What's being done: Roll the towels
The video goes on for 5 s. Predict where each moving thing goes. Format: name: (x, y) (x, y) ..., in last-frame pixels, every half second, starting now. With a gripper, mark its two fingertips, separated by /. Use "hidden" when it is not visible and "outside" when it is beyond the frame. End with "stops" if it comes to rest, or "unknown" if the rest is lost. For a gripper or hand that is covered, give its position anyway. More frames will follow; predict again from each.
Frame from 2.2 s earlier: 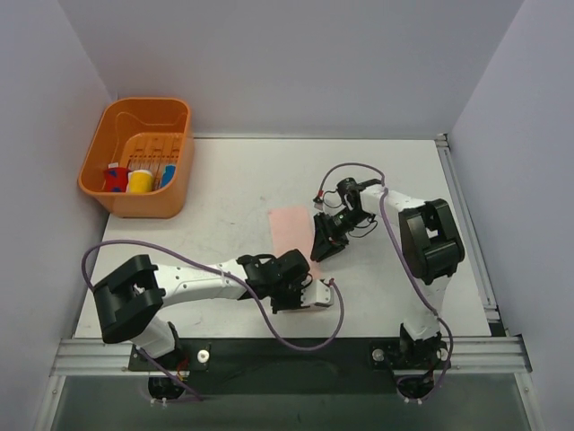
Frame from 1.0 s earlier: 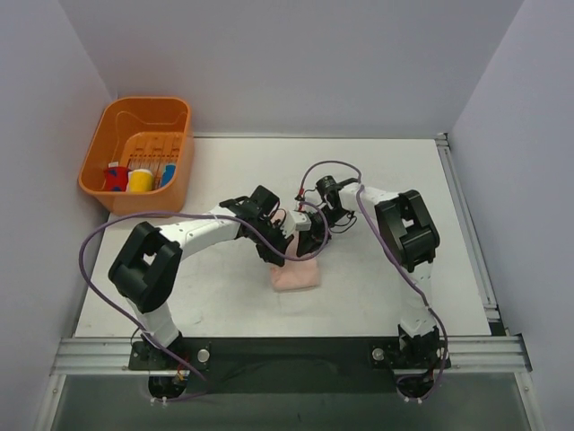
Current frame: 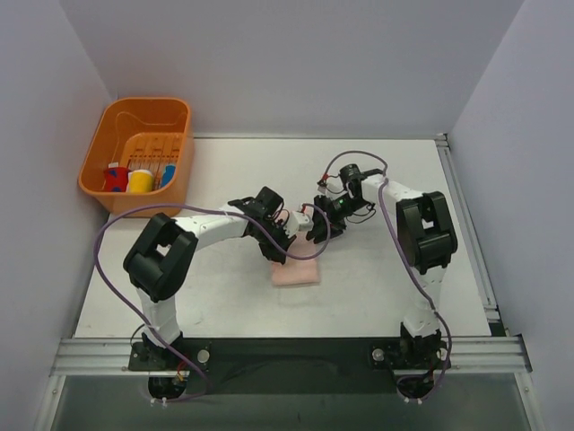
pink towel: (294, 247) (294, 247) (293, 245) (293, 245) (292, 245) (287, 246) (281, 247) (277, 249) (275, 252) stops
robot's left gripper: (284, 262)/(284, 262) (284, 261)/(284, 261) (273, 252)/(277, 259) (281, 244)/(284, 264) (290, 262)/(291, 284) (279, 275)/(280, 278) (273, 278)/(273, 280) (272, 276)/(272, 277) (268, 280)/(268, 281) (264, 281)/(267, 281) (246, 251)/(251, 253)
robot's right gripper: (307, 239)/(313, 242) (301, 254)/(304, 257) (306, 262)/(310, 264) (306, 262)/(310, 264) (305, 262)/(310, 264) (296, 262)/(300, 264) (338, 221)/(346, 223) (314, 263)/(321, 249) (286, 283)/(287, 265) (281, 281)/(281, 277) (287, 287)/(287, 284)

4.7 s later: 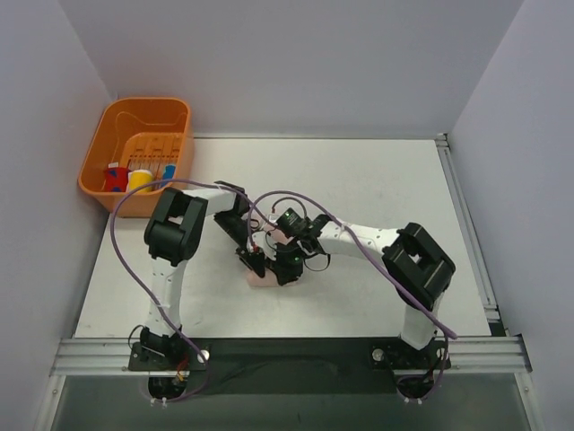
robot's left gripper: (261, 275)/(264, 275) (238, 236)/(243, 239) (220, 204)/(228, 212) (260, 260)/(260, 280) (276, 268)/(273, 287) (276, 278)/(276, 280) (276, 275)/(276, 276) (276, 271)/(276, 271) (275, 271)/(276, 270) (272, 270)/(273, 269) (246, 239)/(250, 239)
robot's right gripper: (280, 283)/(281, 280) (288, 286)/(289, 284) (285, 285)/(286, 284) (282, 282)/(283, 282) (281, 279)/(283, 280) (283, 271)/(286, 274) (327, 229)/(333, 227) (316, 269)/(320, 256) (283, 279)/(284, 261) (279, 273)/(279, 268) (280, 278)/(280, 274)

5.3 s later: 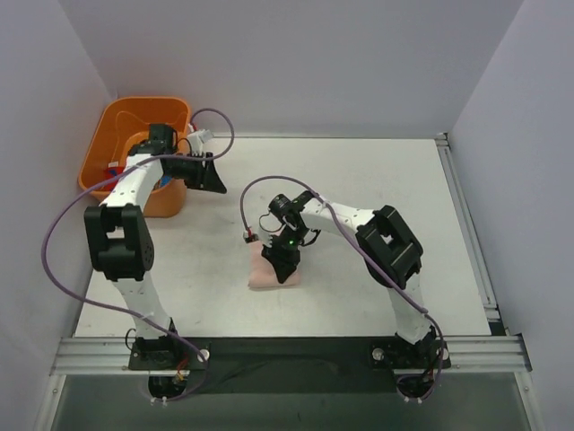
pink towel: (274, 264) (275, 265) (275, 265) (275, 265) (275, 264) (275, 261) (274, 264) (274, 270) (277, 277) stops
robot's left gripper: (219, 190)/(226, 191) (233, 197)/(244, 215) (266, 265)/(265, 289) (275, 278)/(274, 284) (274, 278)/(274, 280) (274, 267)/(275, 268) (274, 270)/(274, 270) (272, 274)/(273, 274) (262, 252)/(265, 254) (205, 166)/(214, 171) (233, 242)/(238, 267)
robot's right gripper: (280, 282)/(280, 279) (280, 282)/(282, 282) (280, 281)/(282, 282) (280, 279)/(282, 280) (295, 241)/(301, 243) (331, 232)/(345, 224) (295, 278)/(298, 255) (281, 283)/(279, 270) (286, 287)/(285, 281) (283, 292)/(283, 288) (281, 287)/(282, 287)

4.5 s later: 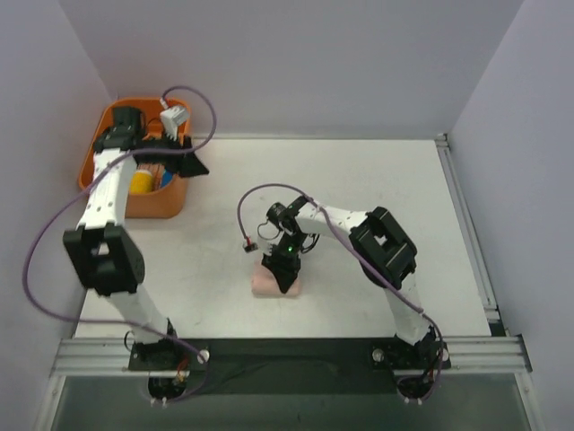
pink towel: (276, 279) (276, 277) (275, 279) hidden (275, 281) (271, 265) (271, 262) (269, 262) (267, 262) (264, 263) (261, 264)
robot's left gripper: (200, 165)/(210, 171) (237, 249)/(241, 274) (269, 267)/(265, 291) (272, 279)/(271, 286) (269, 285)/(268, 289) (266, 263)/(267, 264) (266, 261)/(266, 262) (264, 260)/(265, 260) (262, 259)/(263, 259) (251, 248)/(257, 254) (269, 253)/(270, 274)
robot's right gripper: (283, 292)/(283, 288) (281, 287)/(282, 287) (280, 287)/(282, 287) (280, 287)/(283, 287) (288, 248)/(295, 247) (308, 244)/(319, 244) (289, 251)/(300, 252) (280, 252)/(287, 254) (274, 252)/(281, 254) (275, 257)/(277, 258) (272, 257)/(275, 258)

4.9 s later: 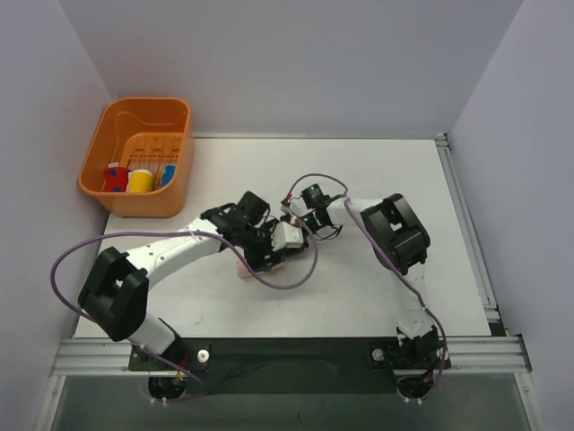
pink towel: (261, 264) (262, 264) (264, 259) (245, 247) (181, 160) (148, 114) (166, 138) (170, 147) (172, 149) (175, 146) (178, 144)
robot's left gripper: (267, 249)/(270, 269) (267, 252)/(266, 271) (268, 250)/(268, 260) (247, 237)/(252, 243) (157, 100)/(166, 103) (144, 116)/(152, 116) (171, 136)/(178, 136) (174, 142)/(181, 142) (172, 143)/(187, 143) (165, 137)/(188, 138) (135, 89)/(165, 94)
robot's right gripper: (272, 257)/(274, 259) (274, 255)/(276, 256) (278, 241)/(284, 247) (312, 207)/(329, 218) (343, 225)/(363, 231) (348, 227)/(370, 232) (348, 233)/(370, 238) (352, 233)/(374, 239) (357, 233)/(379, 241) (356, 232)/(377, 241) (358, 223)/(379, 231)

